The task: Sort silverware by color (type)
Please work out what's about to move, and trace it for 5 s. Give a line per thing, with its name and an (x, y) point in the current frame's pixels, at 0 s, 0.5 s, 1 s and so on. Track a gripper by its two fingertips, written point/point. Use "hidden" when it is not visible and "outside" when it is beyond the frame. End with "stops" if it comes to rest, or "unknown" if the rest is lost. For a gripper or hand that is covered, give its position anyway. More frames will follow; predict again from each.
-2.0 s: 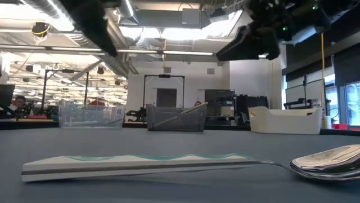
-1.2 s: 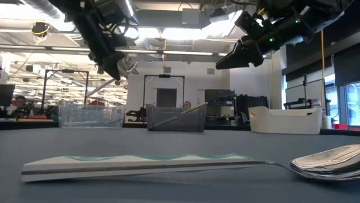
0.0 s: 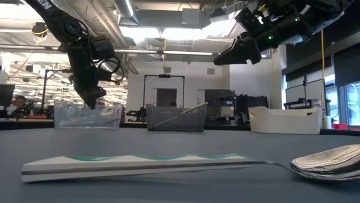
spoon with white and teal handle: (192, 166) (192, 166) (192, 166) (192, 166) (192, 166) (183, 129) (166, 68) (146, 54) (124, 61) (104, 80) (86, 99)
robot's left gripper: (91, 105)/(94, 107) (137, 78)/(137, 76) (155, 67)/(153, 62) (208, 57)/(211, 42) (230, 162)/(244, 171) (225, 191)/(228, 194) (211, 85)/(213, 84) (168, 45)/(169, 46) (129, 64)/(129, 65) (92, 88)/(93, 90) (93, 98)/(94, 99)
robot's right gripper: (215, 62)/(215, 60) (215, 61)/(215, 60) (225, 52)/(219, 51) (289, 19)/(267, 25) outside outside outside (277, 31)/(260, 32) (230, 60)/(224, 59) (217, 61)/(216, 59) (215, 59)/(215, 58)

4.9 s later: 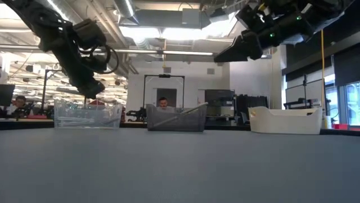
spoon with white and teal handle: (87, 96) (82, 114) stops
robot's left gripper: (94, 96)/(95, 97) (95, 99)/(97, 102) (136, 77)/(136, 76) (141, 42)/(138, 38) (126, 42)/(121, 35) (112, 47)/(105, 40) (114, 47)/(108, 39) (132, 57)/(130, 52) (153, 66)/(151, 60) (166, 35)/(167, 27) (167, 42)/(171, 36)
robot's right gripper: (215, 60)/(215, 59) (215, 58)/(215, 58) (257, 76)/(252, 80) (351, 47)/(328, 62) outside outside outside (275, 73)/(274, 74) (188, 67)/(188, 67) (174, 55)/(174, 55) (167, 57)/(167, 57)

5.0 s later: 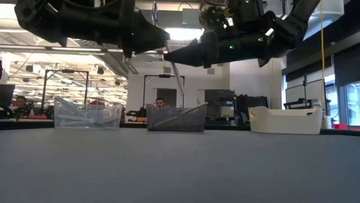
white-handled spoon: (85, 120) (85, 120) (85, 120) (85, 120) (82, 120) (77, 120) stops
spoon with white and teal handle: (82, 114) (82, 114) (82, 114) (82, 114) (78, 113) (73, 113) stops
white-handled spoon: (168, 48) (166, 48) (136, 61) (106, 74) (92, 91) (82, 110) (78, 120) stops
clear plastic bin: (88, 116) (88, 116) (88, 116) (88, 116) (84, 116) (80, 116) stops
robot's left gripper: (167, 42)/(171, 36) (168, 36)/(168, 36) (154, 47)/(154, 47) (115, 64)/(116, 65) (94, 94)/(95, 95) (88, 99)/(91, 101) (116, 70)/(119, 72) (129, 61)/(127, 58) (109, 52)/(105, 48) (101, 49)/(96, 45) (98, 45)/(93, 41)
robot's right gripper: (167, 57)/(167, 57) (164, 57)/(165, 58) (194, 43)/(192, 46) (211, 79)/(207, 81) (209, 79)/(206, 80) (210, 80)/(207, 81) (215, 68)/(212, 70) (237, 57)/(236, 57) (258, 46)/(258, 46) (277, 46)/(276, 47) (282, 54)/(282, 55)

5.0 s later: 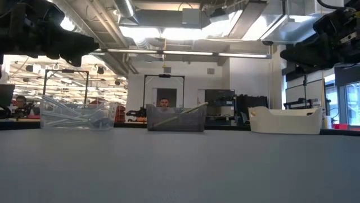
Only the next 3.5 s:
robot's left gripper: (98, 45)/(93, 41) (93, 51)/(88, 46) (94, 58)/(89, 56) stops

